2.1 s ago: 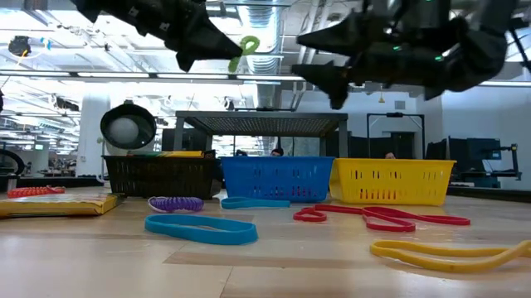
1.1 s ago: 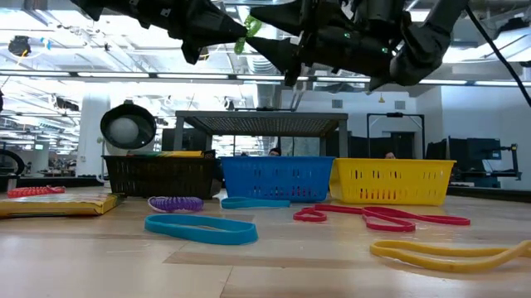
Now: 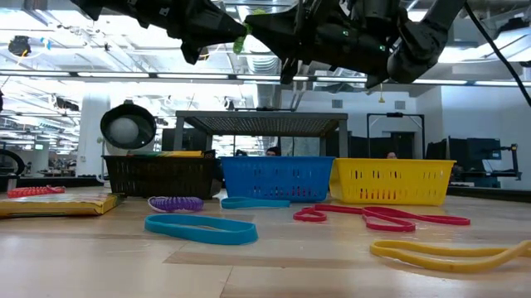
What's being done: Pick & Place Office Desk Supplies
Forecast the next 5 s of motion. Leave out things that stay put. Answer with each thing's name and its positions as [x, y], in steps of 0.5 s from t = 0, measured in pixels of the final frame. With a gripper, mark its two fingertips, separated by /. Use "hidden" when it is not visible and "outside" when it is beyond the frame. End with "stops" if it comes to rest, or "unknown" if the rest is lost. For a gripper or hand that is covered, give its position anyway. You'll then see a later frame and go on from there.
green spiral coil keychain: [248, 30] [247, 26] [295, 32] [342, 39] [389, 46] [376, 106] [371, 137] [366, 150] hidden hidden hidden
robot's left gripper: [245, 36]/[245, 34] [247, 30]/[246, 17] [237, 20]/[234, 1] [199, 11]/outside [185, 18]/[176, 0] [189, 29]/[182, 12] [192, 32]/[186, 16] [192, 34]/[186, 17] [192, 34]/[186, 18] [192, 35]/[187, 19] [192, 18]/[187, 1]
robot's right gripper: [245, 22]/[244, 23] [245, 21]/[244, 22] [267, 6]/[267, 7] [335, 21]/[335, 22] [383, 42]/[382, 43] [369, 103]/[368, 104] [362, 138]/[362, 139] [357, 158]/[356, 160] [357, 156]/[356, 160] [353, 125]/[349, 137] [373, 17]/[363, 37]

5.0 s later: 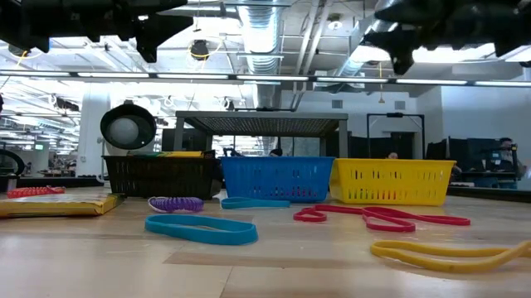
robot's left gripper: [192, 18]/[187, 1] [190, 6]/outside [183, 21]/[176, 3] [178, 16]/outside [170, 39]/[159, 17] [101, 77]/[91, 57] [75, 131]/[68, 123] [62, 164]/[55, 162] [51, 166]/[41, 163] [25, 189]/[16, 189] [33, 189]/[23, 187]
robot's right gripper: [373, 17]/[363, 37] outside outside/[426, 16] [453, 19]/[429, 43] outside/[439, 11] outside outside/[421, 7] outside/[428, 0] stops

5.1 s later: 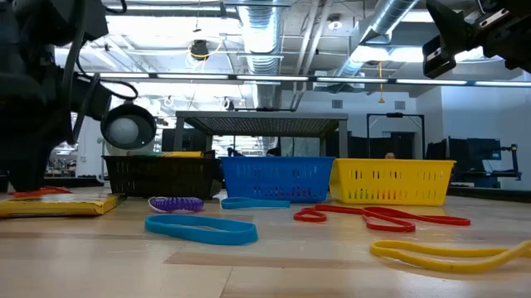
red spiral coil keychain: [40, 192] [33, 192] [27, 193] [21, 162] [17, 109] hidden hidden hidden [161, 12] [204, 40] [224, 49]
robot's left gripper: [35, 194]/[25, 193] [23, 201]/[14, 199] [2, 206]/[1, 206] outside [3, 90]/[2, 89] outside outside outside outside [205, 38]/[205, 37] [217, 43]/[216, 42]
robot's right gripper: outside/[427, 1] outside/[427, 1] outside/[427, 4] outside/[427, 4] outside/[427, 3] outside/[427, 3] outside/[427, 3] outside/[427, 1] outside/[381, 0] [313, 18]/[308, 41] [293, 4]/[289, 28]

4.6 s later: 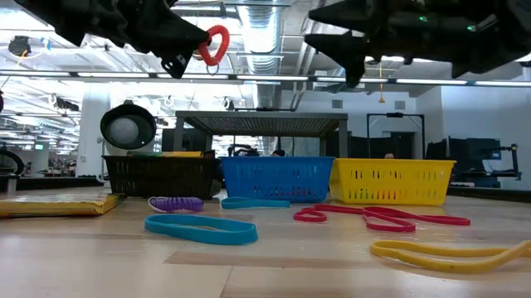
red spiral coil keychain: [213, 46] [226, 50] [234, 49] [234, 37] [233, 26] [233, 26] [233, 26] [232, 26] [233, 25] [234, 18] [242, 17]
robot's left gripper: [209, 41]/[208, 40] [221, 41]/[221, 40] [230, 46]/[230, 46] [229, 31]/[229, 31] [231, 25]/[231, 25] [231, 25]/[231, 24] [232, 23]/[231, 23] [232, 24]/[231, 23] [232, 19]/[230, 15] [235, 10]/outside [220, 6]/outside
robot's right gripper: [307, 15]/[303, 37] outside/[280, 24] outside/[246, 25] outside/[245, 22] outside/[239, 15] outside/[238, 13] outside/[232, 17] [235, 6]/[233, 14] [234, 15]/[234, 16] [234, 15]/[234, 15] outside

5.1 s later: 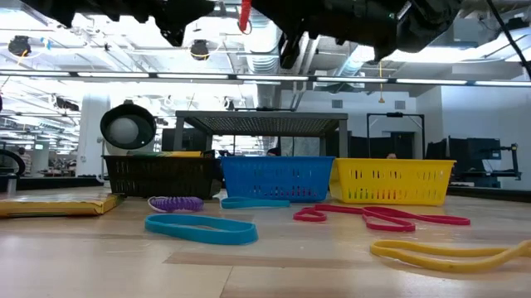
red spiral coil keychain: [245, 12] hidden [386, 27] [387, 60] [385, 102] [380, 137] [382, 153] [385, 164] [387, 164] [386, 166] hidden
robot's left gripper: [212, 4]/outside [199, 13]/outside [183, 8]/outside [171, 5]/outside stops
robot's right gripper: outside outside outside [385, 59]/[385, 59] [374, 99]/[374, 100] [370, 129]/[370, 129] [377, 144]/[377, 144] [386, 158]/[386, 158] [390, 159]/[390, 160] [388, 153]/[387, 161] [372, 129]/[371, 142]

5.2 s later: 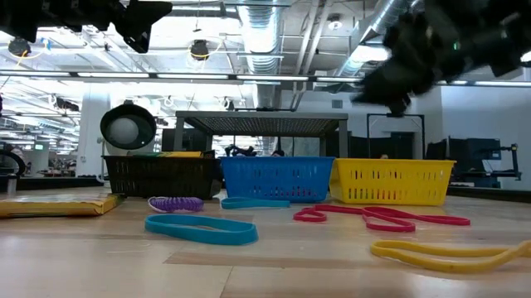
robot's left gripper: [171, 5]/outside [170, 10]/outside [170, 10]/outside outside outside outside outside outside [185, 57]/[177, 60] [195, 71]/[191, 87] [198, 29]/[194, 28]
robot's right gripper: [354, 85]/[350, 100] outside/[355, 18] outside outside outside outside outside outside/[364, 2] [357, 58]/[351, 66] [355, 79]/[352, 75] [327, 39]/[320, 49]

